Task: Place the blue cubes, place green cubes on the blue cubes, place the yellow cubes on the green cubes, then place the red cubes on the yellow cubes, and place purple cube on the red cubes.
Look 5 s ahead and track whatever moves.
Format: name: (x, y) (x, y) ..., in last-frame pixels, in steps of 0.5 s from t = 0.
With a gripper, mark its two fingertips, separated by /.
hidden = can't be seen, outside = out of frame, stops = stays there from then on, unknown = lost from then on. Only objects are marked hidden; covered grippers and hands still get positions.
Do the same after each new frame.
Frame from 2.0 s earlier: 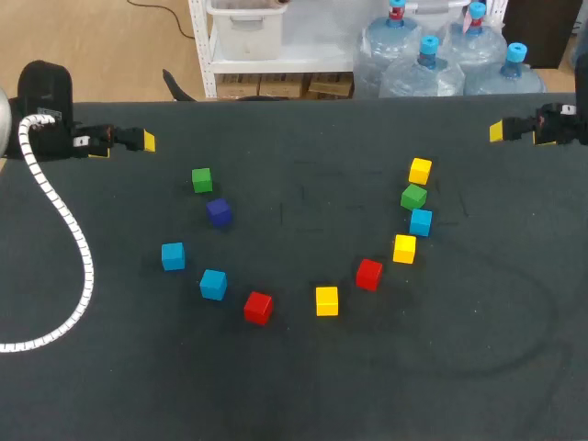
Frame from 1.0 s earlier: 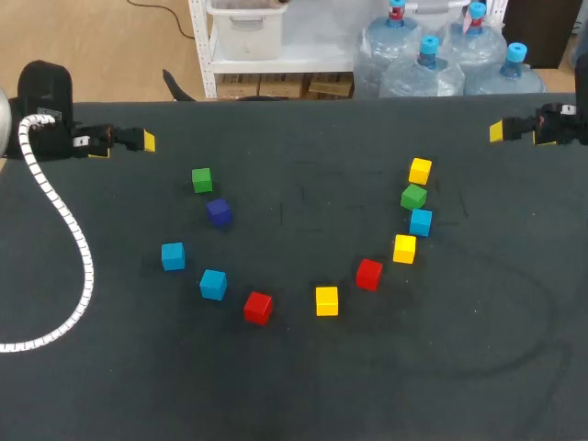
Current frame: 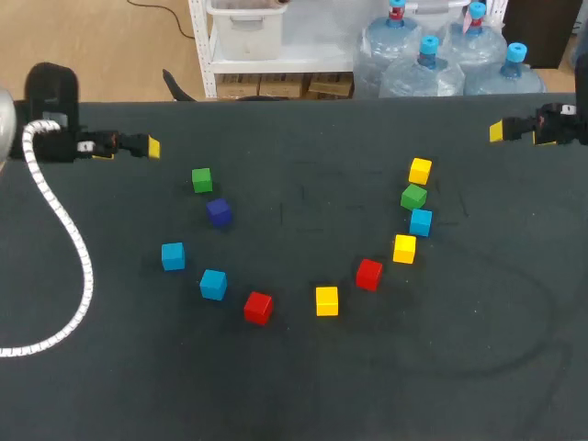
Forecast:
robot's left gripper: (112, 152)/(154, 151) (124, 156)/(167, 173) (131, 182)/(161, 207) (145, 185)/(169, 216) (168, 230)/(180, 274) (172, 228)/(180, 273) (172, 242)/(179, 288) (163, 232)/(166, 277) (170, 223)/(171, 266) (166, 232)/(174, 274) (159, 219)/(164, 262)

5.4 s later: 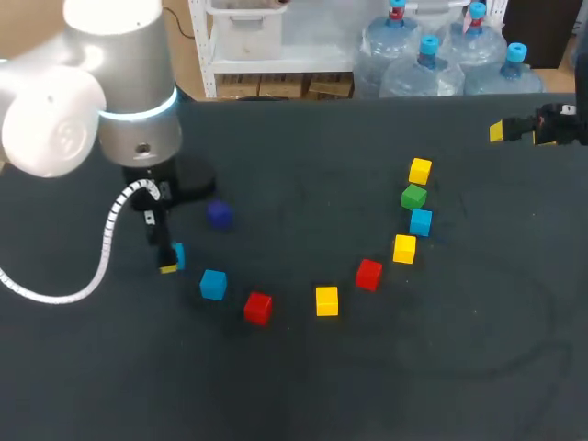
light blue cube: (173, 256) (173, 256) (173, 256) (174, 255) (197, 238) (233, 232) (269, 226) (286, 225) (285, 228) (288, 226) (289, 225)
robot's left gripper: (162, 227)/(168, 267) (163, 231)/(171, 272) (163, 234)/(172, 274) (165, 246)/(170, 273) (193, 237)/(194, 253) (220, 224)/(223, 240) (264, 221)/(267, 237) (283, 220)/(285, 235) (281, 223)/(285, 238) (293, 217)/(294, 232) (288, 219)/(288, 233)

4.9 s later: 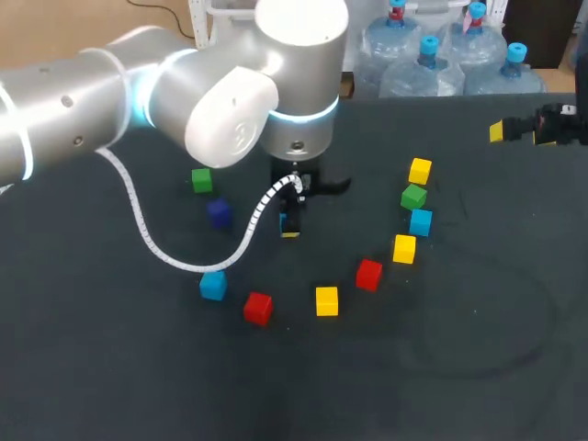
light blue cube: (213, 285) (213, 285) (213, 285) (213, 285) (213, 285) (213, 285) (213, 285) (214, 284) (216, 283) (217, 281) (223, 272)
robot's left gripper: (289, 218)/(289, 232) (288, 220)/(289, 234) (283, 206)/(286, 242) (245, 194)/(256, 238) (218, 237)/(223, 289) (191, 250)/(187, 301) (204, 244)/(195, 291) (207, 244)/(199, 289) (214, 249)/(205, 293) (214, 256)/(206, 300) (212, 266)/(208, 293)

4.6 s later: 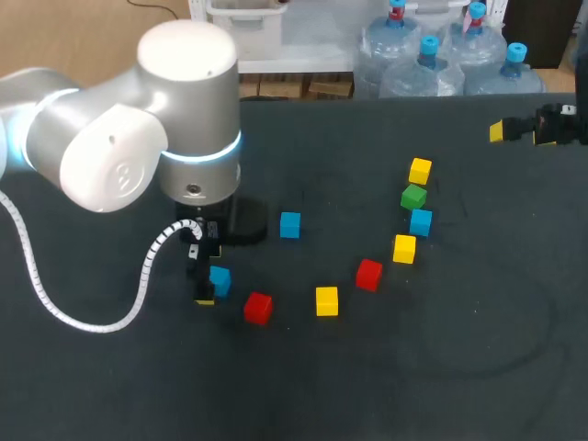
light blue cube: (218, 281) (224, 270) (247, 253) (274, 238) (298, 227) (322, 215) (325, 221) (325, 227) stops
robot's left gripper: (214, 256)/(207, 300) (211, 269)/(208, 289) (237, 247)/(237, 264) (276, 212)/(281, 228) (311, 208)/(317, 223) (308, 210)/(314, 224) (310, 216)/(316, 230) (311, 223)/(317, 236) (309, 228)/(315, 242) (303, 214)/(320, 248) (281, 175)/(293, 219)

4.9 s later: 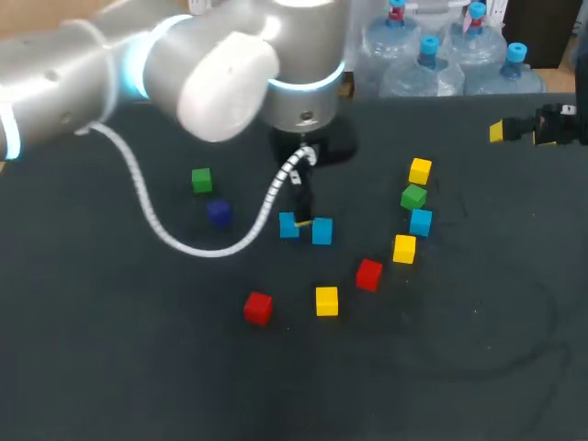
robot's left gripper: (291, 180)/(303, 222) (244, 183)/(252, 231) (267, 182)/(270, 227) (280, 192)/(285, 235) (280, 197)/(285, 238) (284, 211)/(287, 234) (284, 222)/(286, 236) (281, 224)/(283, 238) (283, 223)/(285, 237) (283, 222)/(286, 243) (266, 204)/(276, 246)

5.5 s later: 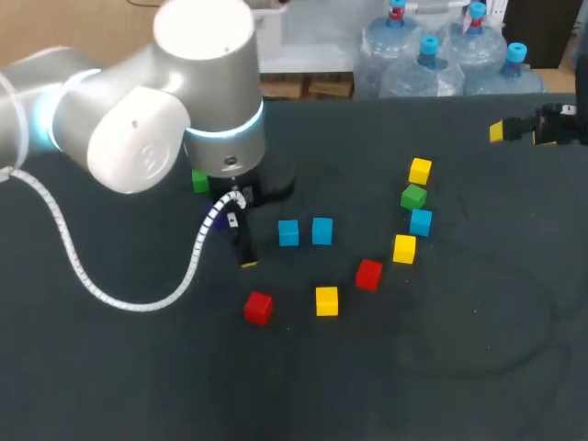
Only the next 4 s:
robot's left gripper: (236, 217)/(247, 260) (244, 218)/(248, 240) (263, 226)/(264, 227) (269, 226)/(270, 228) (273, 225)/(273, 227) (273, 226)/(273, 228) (242, 207)/(247, 227) (196, 193)/(215, 240) (145, 197)/(169, 246)

